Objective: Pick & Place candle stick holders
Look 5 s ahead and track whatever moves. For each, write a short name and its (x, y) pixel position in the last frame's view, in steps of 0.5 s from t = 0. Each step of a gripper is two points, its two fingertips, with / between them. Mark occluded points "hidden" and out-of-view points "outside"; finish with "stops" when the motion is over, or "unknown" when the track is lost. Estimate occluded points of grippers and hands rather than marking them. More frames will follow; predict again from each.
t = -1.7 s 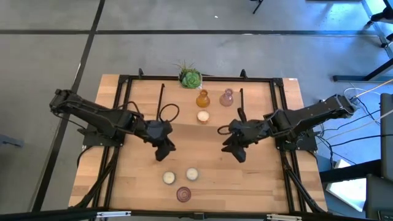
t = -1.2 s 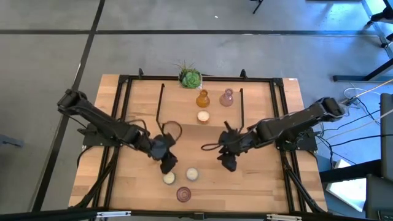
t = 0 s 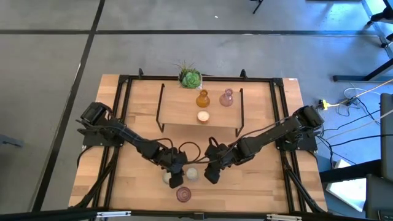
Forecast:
white candle in pale blue glass holder: (192, 174) (198, 171) (203, 169) (205, 168) (205, 169) (205, 169) (206, 168) hidden hidden hidden hidden
robot's left gripper: (183, 174)/(183, 175) (187, 179)/(187, 179) (199, 168)/(199, 168) (192, 170)/(192, 170) (186, 162)/(186, 162) (182, 158)/(182, 158) (182, 157)/(182, 157) (181, 157)/(181, 157) (181, 157)/(181, 157) (177, 157)/(177, 157) (171, 147)/(171, 147)
robot's right gripper: (206, 170)/(208, 165) (209, 171)/(212, 166) (211, 170)/(215, 165) (212, 170)/(219, 165) (209, 166)/(216, 161) (209, 165)/(214, 162) (211, 165)/(215, 163) (215, 165)/(219, 163) (217, 165)/(218, 165) (222, 163)/(222, 163) (222, 128)/(222, 128)

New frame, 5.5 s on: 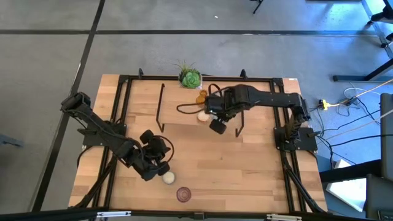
white candle in pale blue glass holder: (216, 116) hidden hidden (240, 118) (235, 116) (231, 117) stops
robot's left gripper: (170, 149)/(170, 149) (172, 141)/(172, 141) (183, 123)/(183, 123) (185, 111)/(185, 111) (185, 111)/(185, 111) (185, 110)/(185, 110) (185, 111)/(185, 111) (185, 111)/(185, 111) (185, 111)/(185, 111) (186, 114)/(186, 114) (190, 137)/(190, 137)
robot's right gripper: (221, 115)/(221, 115) (225, 127)/(225, 127) (235, 121)/(235, 121) (241, 111)/(241, 111) (233, 112)/(233, 112) (230, 111)/(230, 111) (228, 112)/(228, 112) (228, 113)/(228, 112) (227, 108)/(227, 107) (218, 103)/(218, 102) (222, 122)/(222, 121)

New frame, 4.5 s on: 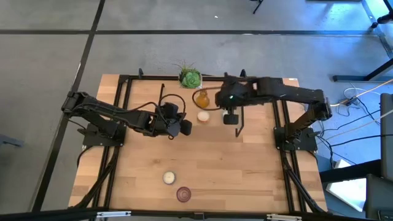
robot's left gripper: (186, 114)/(186, 114) (190, 137)/(190, 137) (188, 147)/(188, 147) (179, 155)/(179, 155) (167, 165)/(167, 165) (161, 176)/(161, 176) (168, 192)/(169, 194) (181, 189)/(182, 193) (172, 176)/(177, 182) (179, 190)/(183, 196) (180, 186)/(184, 192)
robot's right gripper: (218, 103)/(218, 102) (222, 122)/(222, 121) (232, 125)/(232, 123) (228, 145)/(228, 144) (221, 148)/(222, 147) (218, 148)/(218, 147) (226, 171)/(228, 167) (240, 188)/(242, 179) (237, 183)/(240, 174) stops

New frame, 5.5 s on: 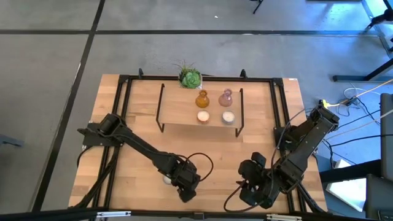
pink ribbed glass candlestick holder: hidden hidden (189, 176) (185, 142) (167, 123) (176, 121) (181, 121) (182, 121) (181, 117) (183, 115) hidden
robot's left gripper: (181, 184)/(185, 190) (182, 186)/(182, 186) (189, 173)/(190, 174) (181, 137)/(181, 137) (163, 116)/(163, 116) (175, 116)/(174, 116) (178, 113)/(178, 114) (180, 115)/(180, 115) (179, 110)/(179, 112) (164, 97)/(164, 100) (155, 98)/(155, 100)
robot's right gripper: (237, 182)/(240, 174) (237, 182)/(240, 173) (232, 181)/(234, 172) (214, 161)/(215, 151) (205, 131)/(202, 122) (198, 128)/(195, 119) (196, 129)/(195, 120) (192, 127)/(191, 120) (190, 120)/(190, 118) (194, 115)/(194, 114) (197, 92)/(197, 91)

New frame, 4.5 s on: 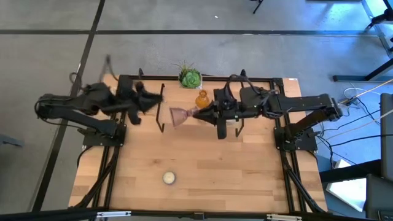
robot's left gripper: (164, 97)/(164, 100) (155, 98)/(155, 100) (160, 109)/(160, 111) (158, 114)/(158, 116) (160, 116)/(160, 118) (162, 122)/(162, 124) stops
robot's right gripper: (194, 115)/(194, 114) (197, 92)/(197, 91) (189, 99)/(189, 98) (199, 106)/(199, 105) (194, 116)/(194, 115) (194, 115)/(194, 114) (194, 111)/(194, 110) stops

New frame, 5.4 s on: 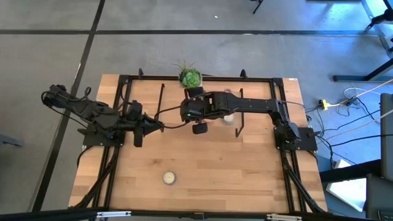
pink ribbed glass candlestick holder: hidden hidden hidden hidden hidden (190, 113) (190, 112) (188, 106) (186, 101) (184, 99) (182, 98)
robot's left gripper: (163, 124)/(164, 126) (165, 126)/(165, 128) (165, 124)/(165, 126) (177, 122)/(178, 124) (195, 125)/(196, 126) (197, 118)/(197, 118) (198, 117)/(198, 117) (198, 108)/(198, 108) (194, 102)/(194, 102) (190, 100)/(190, 100) (193, 94)/(193, 94)
robot's right gripper: (190, 111)/(190, 108) (188, 111)/(188, 108) (185, 105)/(185, 102) (202, 109)/(202, 105) (215, 128)/(216, 124) (219, 138)/(219, 138) (218, 141)/(218, 141) (222, 143)/(222, 143) (226, 140)/(226, 140) (228, 136)/(228, 136) (229, 136)/(229, 136)

